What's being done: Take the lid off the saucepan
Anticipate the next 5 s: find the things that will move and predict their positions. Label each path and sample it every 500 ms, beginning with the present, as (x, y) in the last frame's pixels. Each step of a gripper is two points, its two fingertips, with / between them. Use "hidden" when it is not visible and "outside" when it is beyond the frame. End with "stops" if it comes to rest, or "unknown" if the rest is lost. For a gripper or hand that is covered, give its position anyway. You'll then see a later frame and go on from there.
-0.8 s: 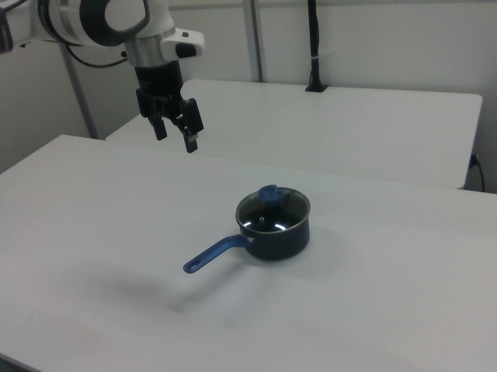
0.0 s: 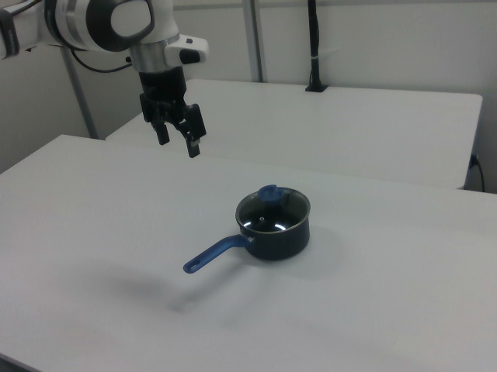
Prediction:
gripper: (195, 155)/(167, 144) (208, 152)/(180, 141) (224, 156)/(197, 145) (256, 169)/(230, 157) (283, 186)/(255, 175) (286, 203)/(258, 192) (291, 201)/(263, 190) (292, 201)/(264, 190) (290, 199)/(262, 189) (285, 200)/(262, 191) (284, 200)/(264, 193)

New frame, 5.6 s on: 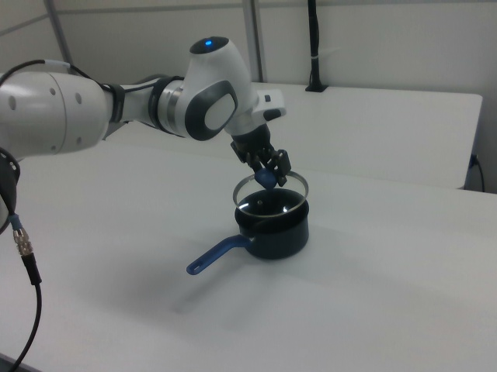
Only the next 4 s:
glass lid with blue knob: (270, 192) (215, 179) (197, 188) (185, 202) (173, 215) (177, 215) (179, 217) stops
gripper: (283, 183)/(263, 176) (231, 169)/(211, 164) (184, 170)/(165, 166) (179, 193)/(161, 189) (185, 207)/(167, 203) (188, 207)/(171, 203) (190, 209)/(172, 206) (193, 209)/(170, 205) (194, 191)/(169, 186)

